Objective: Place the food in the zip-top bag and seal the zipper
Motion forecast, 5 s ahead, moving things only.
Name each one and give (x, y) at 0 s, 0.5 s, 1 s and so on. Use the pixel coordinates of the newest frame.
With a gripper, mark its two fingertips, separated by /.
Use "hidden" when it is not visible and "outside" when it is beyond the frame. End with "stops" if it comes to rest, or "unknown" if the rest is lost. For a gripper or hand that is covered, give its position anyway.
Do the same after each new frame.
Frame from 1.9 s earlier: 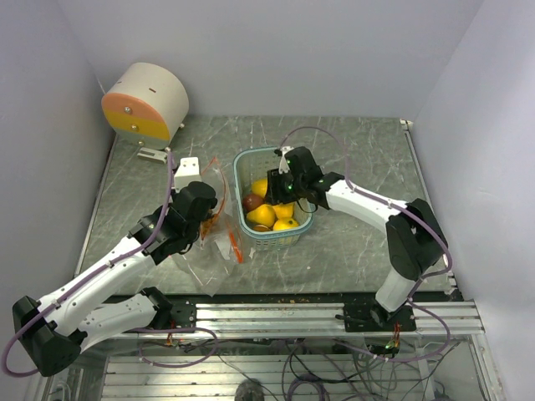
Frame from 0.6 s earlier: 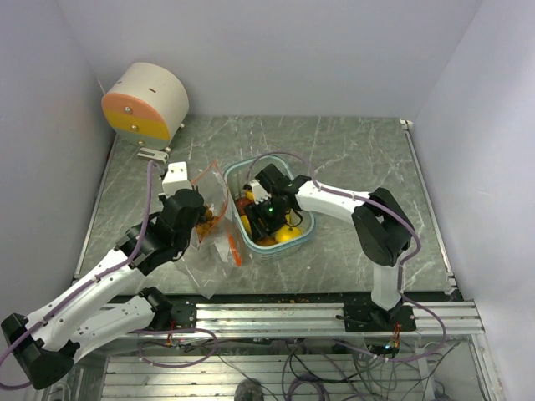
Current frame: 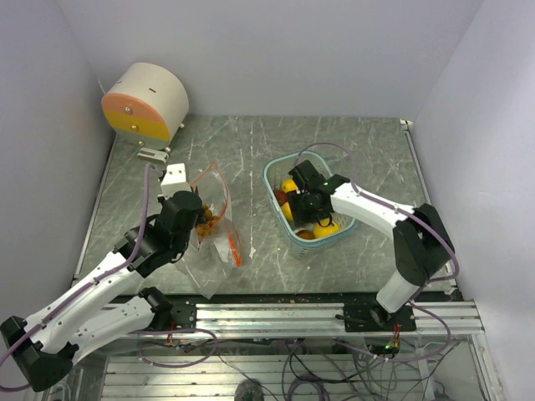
brown kiwi: (305, 235) (305, 236) (306, 235) hidden hidden (289, 190) (237, 181) (219, 199) (220, 213) stops
brown and white mushroom: hidden (302, 232) hidden hidden hidden (299, 240) (299, 240) (299, 240) (299, 240) (299, 240) (297, 244)
yellow pear: (290, 211) (292, 218) (291, 217) (289, 216) (290, 219) (290, 221) (290, 221) (290, 221) (290, 221) (290, 221) (289, 226)
round yellow fruit: (325, 229) (325, 229) (325, 230) (324, 233) (324, 234) (324, 234) (324, 234) (324, 234) (324, 234) (324, 234) (320, 241)
robot's right gripper: (297, 224)/(312, 220) (291, 218)/(310, 214) (294, 243)/(313, 237) (300, 249)/(305, 247) (294, 221)/(301, 219) (292, 193)/(300, 191) (236, 186)/(242, 184) (219, 195)/(229, 192) (235, 188)/(263, 180) (290, 228)/(318, 224) (282, 238)/(307, 233)

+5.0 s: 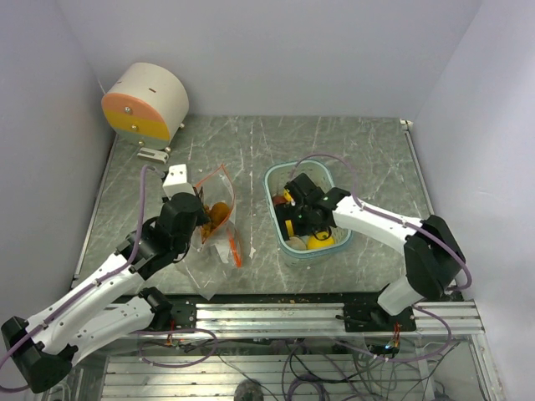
round red fruit: (280, 203) (287, 207) (287, 207) (286, 207) (284, 206) (284, 204) (284, 204) (285, 204) (283, 202) (286, 199) (280, 188)
yellow bell pepper: hidden (320, 230) (319, 226) (319, 226) (314, 222) (316, 221) (316, 221) (315, 219) hidden (313, 214) (313, 212)
robot's right gripper: (282, 238)/(307, 233) (294, 245)/(299, 244) (295, 217)/(296, 217) (286, 216)/(310, 212) (275, 211)/(298, 211) (292, 212)/(296, 212) (295, 194)/(304, 195) (280, 200)/(299, 206) (276, 196)/(289, 203) (279, 191)/(294, 196) (288, 181)/(304, 184)

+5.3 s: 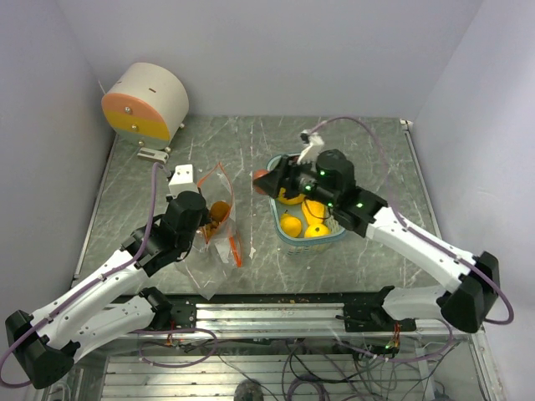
light blue plastic basket: (306, 202) (306, 202) (306, 202) (306, 202) (306, 202) (305, 204) (299, 205) (298, 205) (298, 205) (298, 205) (292, 210)
round red fruit: (262, 181) (238, 195) (223, 210) (222, 224) stops
yellow pear: (291, 225) (291, 225) (291, 225) (291, 225) (291, 225) hidden (288, 229) (282, 225) (282, 225) (282, 226) (279, 231)
yellow bell pepper: (313, 212) (313, 212) (313, 212) (313, 212) (314, 213) (314, 214) hidden hidden (303, 213) hidden hidden
yellow mango: (291, 195) (290, 195) (290, 195) (290, 195) (289, 195) (287, 195) (278, 199) (277, 200) (277, 200) (277, 200) (270, 205)
robot's right gripper: (256, 181)/(269, 178) (215, 181)/(228, 178) (214, 185)/(238, 181) (269, 182)/(298, 181) (287, 222)/(314, 219) (287, 243)/(298, 239) (280, 249)/(298, 243) (287, 245)/(293, 243) (286, 211)/(287, 211) (285, 245)/(303, 239) (277, 253)/(294, 246)

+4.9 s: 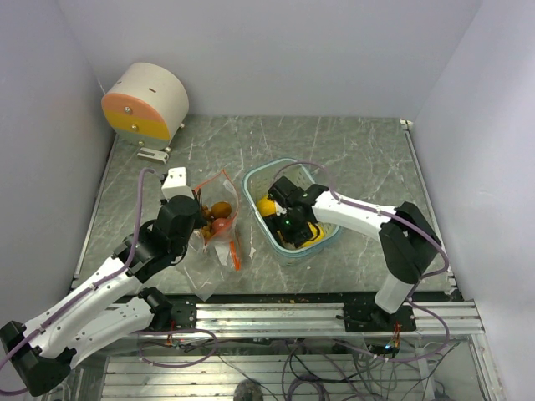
clear bag with orange zipper: (215, 212) (215, 212) (215, 212) (215, 212) (215, 212) (216, 213) (219, 213) (223, 214) (226, 214) (226, 215) (225, 219)
brown and white mushroom: (288, 243) (290, 233) (285, 220) (251, 191) (232, 202) (219, 209) (217, 209) (218, 209) (220, 209) hidden hidden
round yellow fruit: (312, 236) (312, 229) (310, 225) (303, 233) (303, 233) (303, 233) (303, 233) hidden hidden hidden hidden
robot's left gripper: (198, 202)/(198, 202) (198, 202)/(198, 202) (198, 202)/(198, 202) (198, 202)/(198, 202) (198, 202)/(198, 202) (200, 202)/(200, 202) (203, 199)/(203, 199) (213, 193)/(213, 193) (217, 190)/(217, 190) (216, 189)/(216, 189) (198, 181)/(210, 181)
robot's right gripper: (277, 253)/(295, 246) (287, 241)/(289, 241) (286, 208)/(288, 207) (253, 185)/(254, 184) (224, 184)/(225, 184) (222, 196)/(237, 186) (224, 225)/(231, 210) (209, 232)/(219, 218) (204, 225)/(216, 215) (204, 228)/(207, 226) (223, 226)/(230, 222)

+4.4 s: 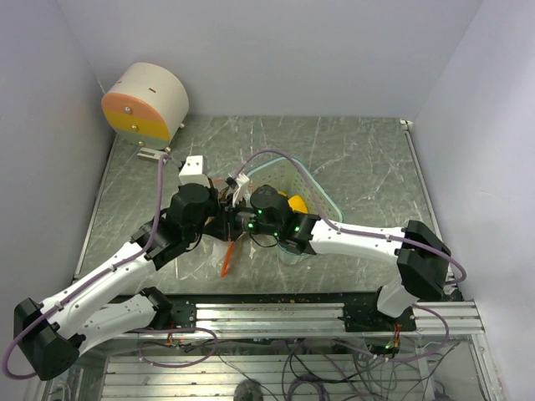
clear bag with orange zipper: (226, 215) (225, 218) (225, 222) (225, 224) (229, 213) (235, 211) stops
round red fruit: hidden hidden (229, 235) (230, 235) (229, 226) (234, 221) stops
brown and white mushroom: hidden hidden (225, 214) hidden (226, 209) (232, 201) (233, 199) (233, 199) stops
bunch of small brown fruits: hidden hidden (210, 222) (207, 218) (205, 214) (213, 210) (215, 209) (216, 209) hidden hidden hidden
robot's left gripper: (216, 189)/(216, 189) (199, 181)/(209, 180) (183, 188)/(206, 186) (157, 206)/(180, 203) (170, 207)/(191, 210) (189, 203)/(214, 223) (203, 193)/(224, 218) (222, 195)/(235, 213) (229, 199)/(235, 207) (228, 199)/(234, 208) (225, 197)/(230, 203)
robot's right gripper: (203, 228)/(206, 226) (222, 224)/(228, 221) (221, 225)/(232, 217) (204, 232)/(216, 224) (210, 203)/(211, 203) (217, 184)/(217, 184) (215, 185)/(216, 185) (215, 185)/(215, 185) (214, 185)/(214, 185) (214, 184)/(215, 184) (215, 181)/(215, 181)

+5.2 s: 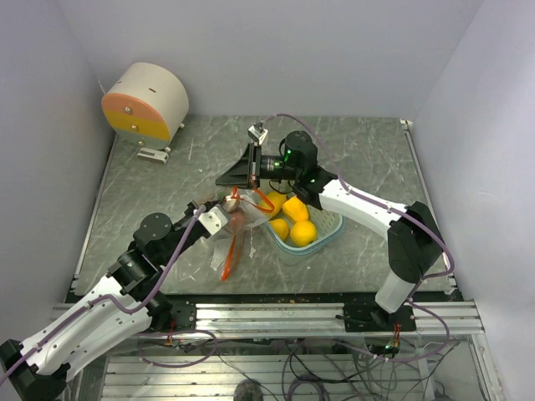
clear bag with orange zipper: (237, 211) (237, 219) (237, 211) (233, 216) (232, 220) (229, 228) (224, 230) (219, 229) (221, 230) (226, 239) (227, 240)
clear bag with orange zipper: (206, 255) (207, 255) (209, 255) (211, 258) (211, 262) (212, 267) (212, 267) (212, 267) (209, 264) (214, 271) (214, 271)
round red fruit: (236, 219) (239, 226) (240, 225) (237, 229) (237, 231) (234, 234) (230, 237) (226, 238) (224, 239) (229, 250) (233, 249)
brown and white mushroom: (231, 204) (232, 210) (234, 204) (232, 207) hidden hidden hidden (219, 222) (220, 223) hidden hidden
bunch of small brown fruits: hidden (220, 224) (221, 224) (217, 228) (215, 232) (212, 236) (207, 235) (204, 233) (205, 231) (209, 244) (213, 245)
robot's left gripper: (226, 198)/(226, 198) (222, 201)/(222, 201) (218, 207)/(218, 207) (213, 210)/(213, 210) (211, 213)/(211, 213) (207, 215)/(207, 215) (205, 215)/(205, 215) (189, 212)/(189, 212) (165, 191)/(195, 214) (223, 205)/(231, 227) (223, 218)/(227, 233)
robot's right gripper: (216, 182)/(216, 182) (223, 192)/(224, 194) (246, 180)/(252, 172) (235, 198)/(235, 190) (212, 215)/(210, 203) (210, 216)/(208, 209) (210, 214)/(209, 211) (226, 206)/(226, 203) (227, 207)/(227, 205) (226, 214)/(226, 212) (229, 218)/(228, 215)

